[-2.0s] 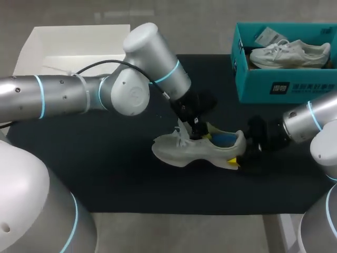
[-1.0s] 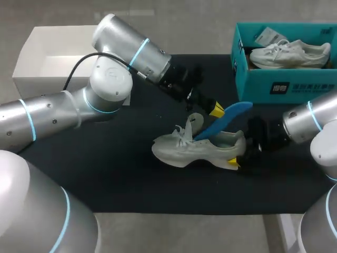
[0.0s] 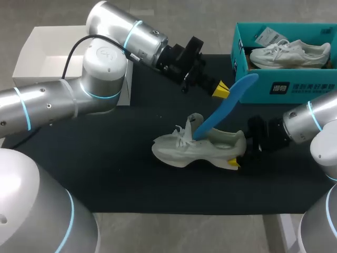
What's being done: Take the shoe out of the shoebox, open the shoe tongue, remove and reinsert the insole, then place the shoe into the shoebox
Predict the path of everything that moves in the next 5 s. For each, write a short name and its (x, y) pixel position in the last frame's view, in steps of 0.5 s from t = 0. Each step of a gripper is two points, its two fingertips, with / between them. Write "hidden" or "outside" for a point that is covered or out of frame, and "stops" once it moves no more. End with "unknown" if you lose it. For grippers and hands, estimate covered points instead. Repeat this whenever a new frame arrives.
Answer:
blue and black insole: (224, 109) (228, 103) (232, 96) (222, 80) (217, 86) (218, 105) (216, 114) (215, 117) stops
robot's left gripper: (228, 94)/(228, 94) (228, 94)/(228, 94) (233, 80)/(233, 80) (214, 55)/(214, 55) (206, 57)/(206, 57) (206, 85)/(206, 85) (202, 94)/(202, 94) stops

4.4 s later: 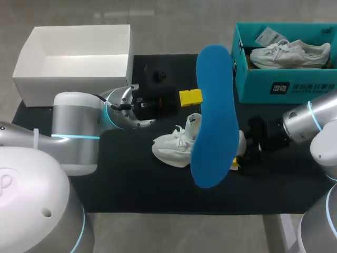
robot's right gripper: (230, 164)/(230, 147) (231, 165)/(232, 147) (239, 164)/(241, 145) (242, 158)/(246, 139) (239, 153)/(242, 134) (238, 151)/(241, 131) (238, 152)/(238, 132) (237, 154)/(237, 134) (235, 151)/(235, 130) (226, 139)/(225, 120) (214, 140)/(214, 126)

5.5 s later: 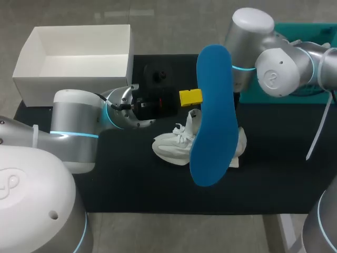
white sneaker: (200, 144) (199, 128) (201, 118) (204, 116) (202, 117) (199, 122) stops
robot's right gripper: (213, 134)/(212, 133) (210, 131)/(210, 130) (212, 119)/(212, 119) (214, 120)/(215, 120) (209, 119)/(210, 119) (207, 124)/(208, 125) (204, 127)/(205, 127) (200, 120)/(210, 122) (206, 112)/(222, 117) (206, 112)/(221, 117) (209, 102)/(224, 109)

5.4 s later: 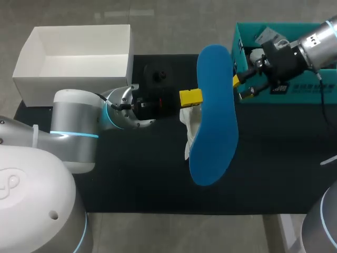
blue and black insole: (215, 116) (215, 116) (215, 116) (215, 116) (215, 116) (210, 93) (205, 76) (207, 74) (212, 71) (209, 77) (214, 76)
robot's left gripper: (202, 94)/(202, 94) (202, 94)/(202, 94) (202, 94)/(202, 94) (202, 94)/(202, 94) (202, 94)/(202, 94) (195, 75)/(195, 75) (192, 64)/(192, 64) (194, 71)/(194, 71) (198, 69)/(198, 69) (195, 76)/(195, 76) (202, 83)/(202, 83)
robot's right gripper: (229, 88)/(239, 97) (230, 77)/(239, 91) (241, 72)/(244, 87) (242, 67)/(241, 84) (243, 64)/(240, 83) (244, 55)/(240, 78) (244, 55)/(240, 79) (244, 55)/(240, 79) (243, 55)/(240, 79) (243, 55)/(240, 78) (232, 49)/(231, 72)

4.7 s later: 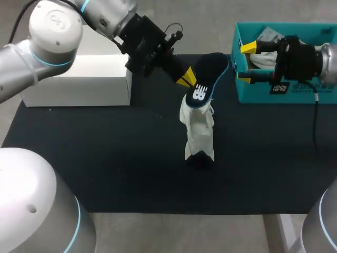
blue and black insole: (208, 79) (218, 75) (222, 73) (223, 77) (220, 81) (217, 83) (215, 85) (215, 85) (217, 86) (223, 85) (229, 80)
robot's left gripper: (194, 84)/(194, 84) (207, 83)/(207, 83) (215, 78)/(215, 78) (209, 74)/(200, 78) (213, 57)/(183, 68) (226, 42)/(193, 49) (231, 39)/(197, 43) (231, 40)/(197, 44) (237, 37)/(203, 43) (225, 23)/(194, 37) (214, 22)/(190, 45)
robot's right gripper: (240, 51)/(237, 74) (227, 51)/(227, 68) (225, 62)/(225, 66) (225, 65)/(225, 66) (222, 70)/(222, 71) (217, 73)/(217, 74) (216, 73)/(216, 74) (216, 74)/(216, 75) (217, 74)/(217, 76) (224, 74)/(224, 75) (230, 67)/(230, 69)

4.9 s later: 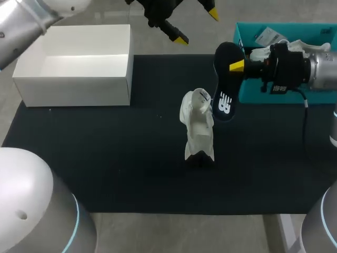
blue and black insole: (228, 81) (231, 80) (231, 77) (225, 72) (223, 75) (222, 75) (221, 76) (220, 77) (216, 79) (215, 81) (214, 84)
robot's left gripper: (216, 20)/(190, 41) (209, 20)/(195, 48) (201, 28)/(193, 53) (210, 44)/(205, 66) (218, 51)/(215, 66) (221, 59)/(219, 65) (219, 65)/(219, 66) (219, 67)/(218, 68) (210, 69)/(209, 70) (210, 71)/(210, 71) (209, 73)/(209, 74)
robot's right gripper: (229, 69)/(229, 70) (232, 68)/(232, 70) (233, 65)/(233, 66) (225, 60)/(225, 61) (224, 63)/(224, 64) (223, 63)/(223, 64) (223, 63)/(223, 65) (225, 60)/(224, 68) (238, 55)/(236, 78) (239, 56)/(238, 79) (259, 69)/(268, 88)

